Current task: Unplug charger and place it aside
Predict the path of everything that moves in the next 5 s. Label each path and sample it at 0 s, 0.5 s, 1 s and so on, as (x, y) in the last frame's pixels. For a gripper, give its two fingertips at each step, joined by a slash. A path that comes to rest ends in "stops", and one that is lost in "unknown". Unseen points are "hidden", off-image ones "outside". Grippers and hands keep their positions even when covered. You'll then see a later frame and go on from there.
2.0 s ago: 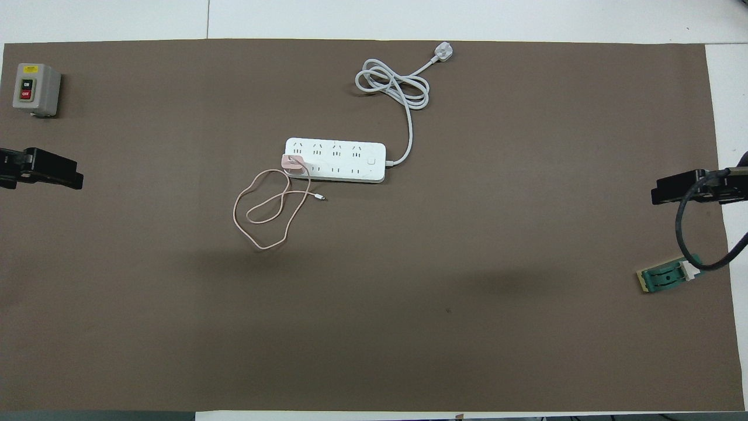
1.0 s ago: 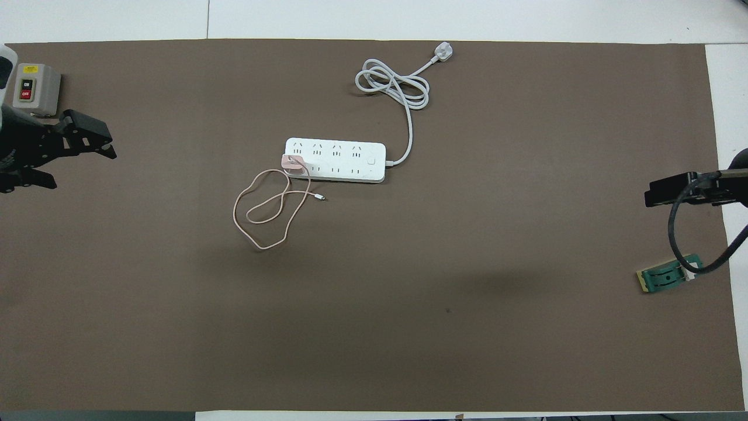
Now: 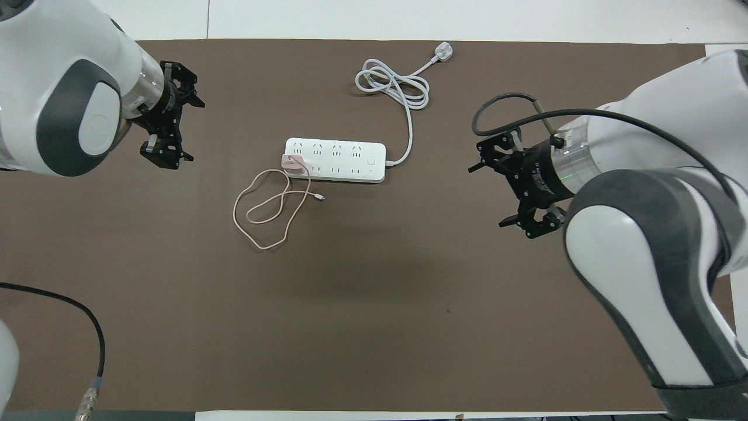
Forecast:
robot's left gripper: (196, 107)/(185, 156) (262, 107)/(259, 152) (291, 125)/(286, 166) (289, 135)/(283, 176) (291, 141)/(285, 179) (292, 152)/(289, 175) (293, 156)/(291, 170) stops
robot's right gripper: (505, 220)/(476, 171) (447, 207)/(433, 160) (411, 204)/(405, 161) (391, 192)/(383, 151) (385, 192)/(378, 153) (380, 181)/(373, 142) stops

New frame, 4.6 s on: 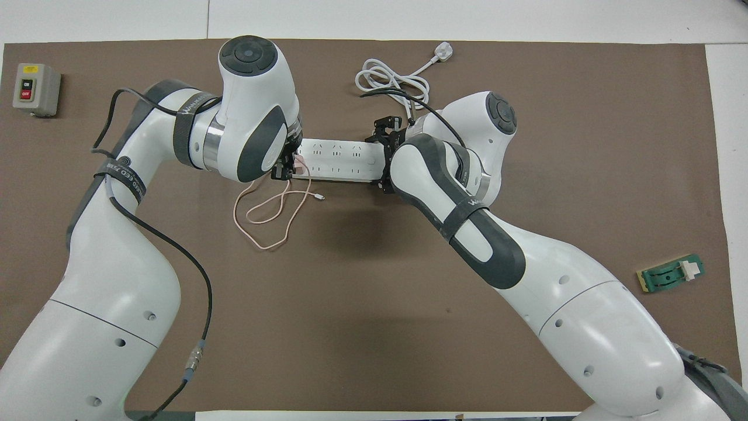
pink charger with cable: (293, 163) (281, 161) (261, 161) (209, 161) (97, 160) (53, 186) (81, 216) (132, 229) (159, 248) (159, 250) (151, 246)
robot's left gripper: (293, 156)/(291, 170) (290, 155)/(288, 168) (273, 154)/(267, 170) (219, 154)/(206, 166) (104, 149)/(84, 158) (34, 182)/(17, 187) (78, 214)/(67, 217) (129, 223)/(122, 226) (163, 247)/(157, 247) (157, 253)/(152, 253) (148, 257)/(135, 256)
robot's right gripper: (374, 181)/(369, 143) (374, 181)/(368, 143) (373, 181)/(368, 143) (375, 180)/(366, 141) (443, 154)/(418, 114) (551, 151)/(510, 119) (623, 159)/(568, 141) (647, 200)/(585, 185) (671, 189)/(607, 185) (681, 180)/(620, 181) (698, 179)/(636, 183)

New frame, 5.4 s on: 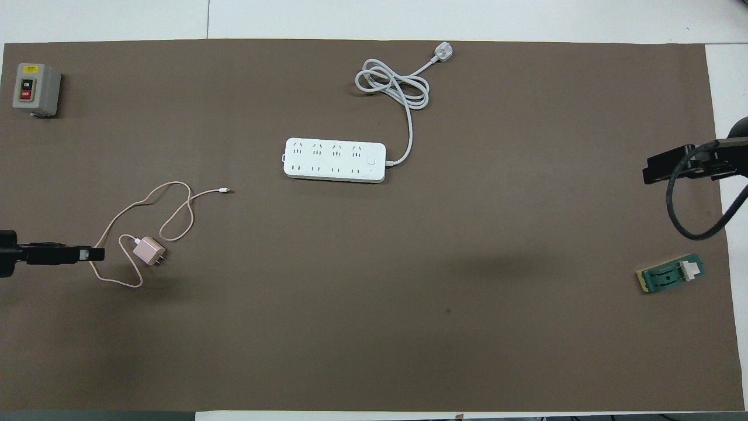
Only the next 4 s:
robot's left gripper: (100, 253)/(87, 252) (13, 250)/outside outside (17, 191)/outside (15, 195)/outside (32, 189)/outside (54, 187)/outside (64, 191)/outside (70, 191)/(7, 195)
robot's right gripper: (712, 172)/(649, 176) (726, 174)/(662, 175) (732, 175)/(668, 176) stops

